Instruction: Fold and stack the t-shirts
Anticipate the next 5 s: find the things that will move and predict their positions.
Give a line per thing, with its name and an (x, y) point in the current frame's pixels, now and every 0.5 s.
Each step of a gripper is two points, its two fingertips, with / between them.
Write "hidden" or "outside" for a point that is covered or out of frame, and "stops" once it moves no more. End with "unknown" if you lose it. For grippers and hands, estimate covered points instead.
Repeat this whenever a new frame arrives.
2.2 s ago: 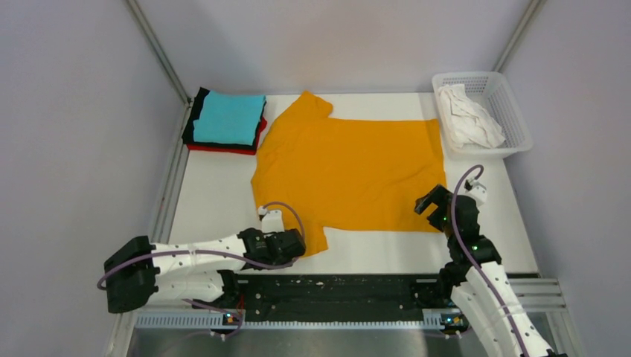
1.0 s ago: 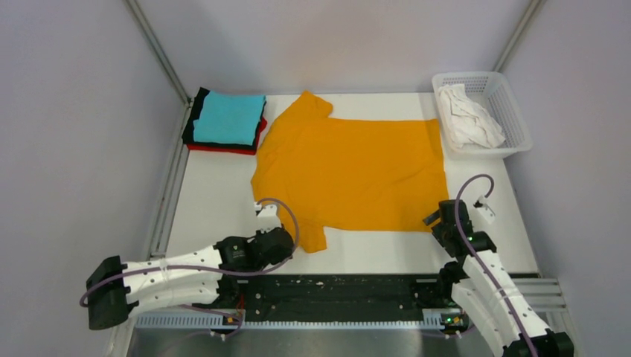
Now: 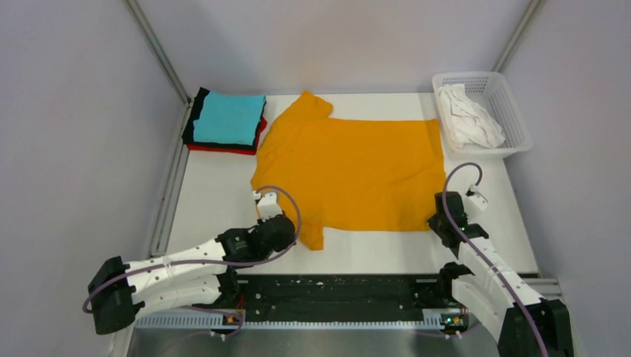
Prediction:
orange t-shirt: (345, 172) (345, 165) (346, 157) (346, 153) (346, 153) (346, 160) (346, 189) (345, 208) stops
robot's left gripper: (292, 231)/(292, 231) (296, 188)/(296, 188) (288, 151)/(288, 151) (285, 139)/(290, 138) (284, 146)/(307, 139) (293, 168)/(313, 159) (292, 210)/(315, 202) (284, 236)/(307, 225) (281, 241)/(304, 231) (281, 190)/(307, 181) (286, 125)/(310, 119)
robot's right gripper: (436, 220)/(437, 221) (434, 191)/(434, 191) (433, 167)/(433, 167) (432, 163)/(434, 164) (415, 154)/(438, 169) (388, 164)/(412, 174) (395, 200)/(418, 215) (404, 225)/(426, 244) (411, 205)/(433, 223) (413, 180)/(439, 195) (410, 176)/(438, 188)

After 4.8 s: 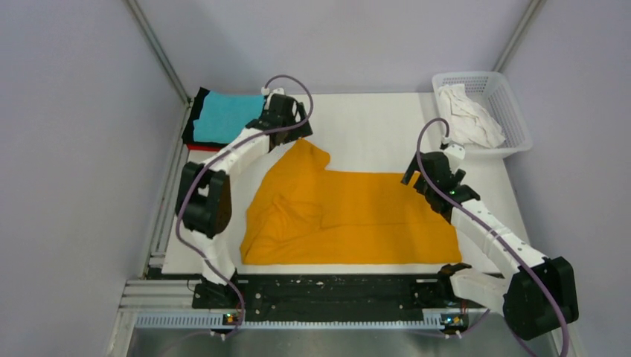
orange t-shirt: (345, 212) (345, 212) (345, 212) (345, 213) (347, 214) (348, 215) (349, 216) (350, 217) (351, 219) (353, 223) (352, 226)
robot's left gripper: (284, 139)/(308, 131) (287, 133)/(308, 128) (293, 139)/(307, 137) (302, 143)/(304, 143) (298, 158)/(298, 158) (308, 161)/(308, 161) (309, 165)/(309, 165) (306, 169)/(306, 169) (305, 175)/(305, 175) (295, 193)/(295, 193) (285, 205)/(285, 205)
robot's right gripper: (410, 175)/(437, 187) (410, 177)/(438, 188) (411, 178)/(439, 189) (414, 178)/(442, 189) (419, 179)/(447, 191) (429, 160)/(450, 173) (436, 169)/(445, 175) (442, 180)/(443, 180) (442, 176)/(442, 177) (445, 184)/(445, 185) (448, 189)/(448, 189)

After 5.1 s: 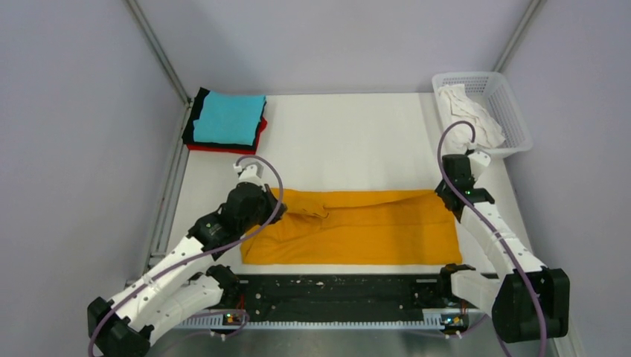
orange t-shirt: (352, 227) (351, 229) (351, 231) (351, 230) (351, 229) (360, 208) (348, 197) (342, 193) stops
robot's left gripper: (285, 207)/(285, 207) (281, 226)/(281, 226) (270, 247)/(284, 242) (275, 232)/(298, 225) (288, 219)/(310, 209) (312, 168)/(329, 154) (350, 134)/(361, 118) (363, 127)/(375, 114) (355, 124)/(372, 117) (311, 177)/(336, 176) (296, 259)/(316, 258)
robot's right gripper: (448, 189)/(448, 189) (447, 200)/(448, 200) (442, 203)/(459, 214) (435, 188)/(462, 205) (401, 202)/(423, 214) (384, 211)/(404, 221) (331, 238)/(353, 236) (332, 221)/(357, 216) (355, 218)/(381, 216) (351, 264)/(373, 256) (353, 272)/(366, 267)

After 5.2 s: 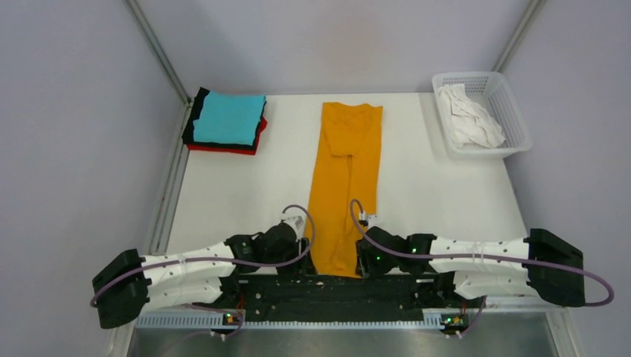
orange t-shirt: (342, 190) (342, 190) (342, 190) (342, 195) (344, 187) (345, 173) (345, 166) stops
robot's left gripper: (302, 273)/(316, 273) (300, 268)/(311, 267) (309, 259)/(309, 259) (305, 272)/(305, 272) (314, 242)/(314, 242) (319, 187)/(319, 187) (322, 169)/(323, 169) (320, 166)/(322, 165) (301, 165)/(324, 157) (277, 209)/(300, 199) (277, 210)/(300, 200)
robot's right gripper: (357, 271)/(366, 268) (361, 275)/(368, 273) (361, 276)/(362, 276) (365, 282)/(365, 282) (360, 259)/(361, 259) (367, 199)/(368, 199) (372, 176)/(373, 176) (373, 169)/(373, 169) (358, 163)/(383, 165) (326, 185)/(346, 180) (309, 155)/(331, 151)

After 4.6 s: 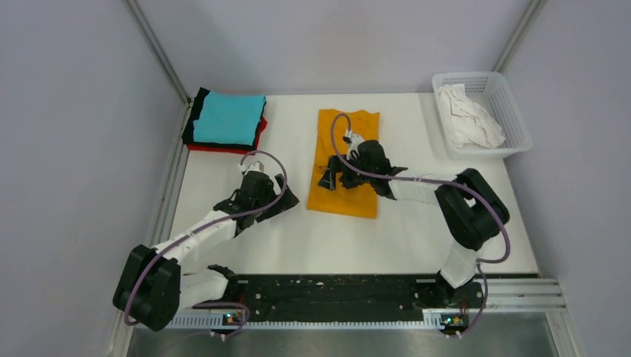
orange t-shirt: (345, 164) (345, 164) (346, 164) (346, 164) (346, 164) (342, 188) (340, 192) (340, 178) (339, 171) stops
robot's left gripper: (274, 211)/(297, 200) (281, 210)/(303, 201) (299, 209)/(316, 202) (313, 206)/(318, 205) (317, 205)/(317, 205) (312, 235)/(312, 235) (308, 229)/(308, 229) (306, 177)/(306, 177) (309, 144)/(309, 144) (310, 138)/(310, 138) (295, 140)/(318, 133)
robot's right gripper: (319, 183)/(338, 179) (313, 153)/(335, 149) (358, 189)/(381, 190) (366, 211)/(382, 213) (372, 213)/(373, 214) (369, 240)/(370, 240) (371, 235)/(372, 235) (378, 185)/(379, 185) (378, 157)/(379, 157) (374, 150)/(374, 150) (367, 136)/(386, 143)

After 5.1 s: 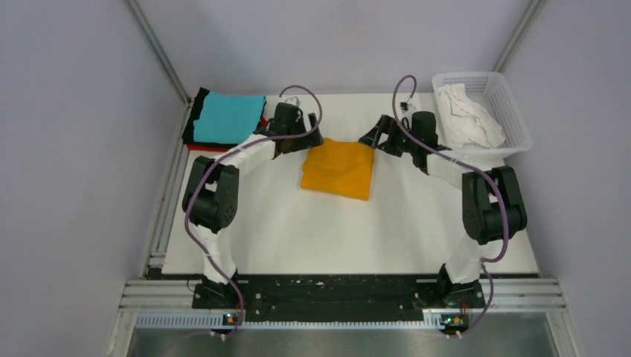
orange t-shirt: (338, 169) (339, 170) (340, 169) (341, 167) (341, 167) (343, 168) (332, 157) (296, 129) (265, 105) (245, 92) (238, 98)
robot's left gripper: (299, 147)/(322, 141) (316, 141)/(336, 136) (312, 148)/(333, 142) (292, 147)/(315, 141) (299, 167)/(322, 163) (327, 168)/(328, 167) (309, 158)/(310, 158) (273, 118)/(274, 119) (252, 93)/(253, 94) (234, 83)/(236, 84) (211, 99)/(213, 99)
robot's right gripper: (358, 141)/(376, 146) (345, 140)/(362, 146) (349, 141)/(369, 146) (377, 159)/(400, 162) (391, 178)/(413, 185) (390, 184)/(412, 191) (392, 186)/(416, 191) (396, 185)/(420, 191) (396, 187)/(421, 193) stops

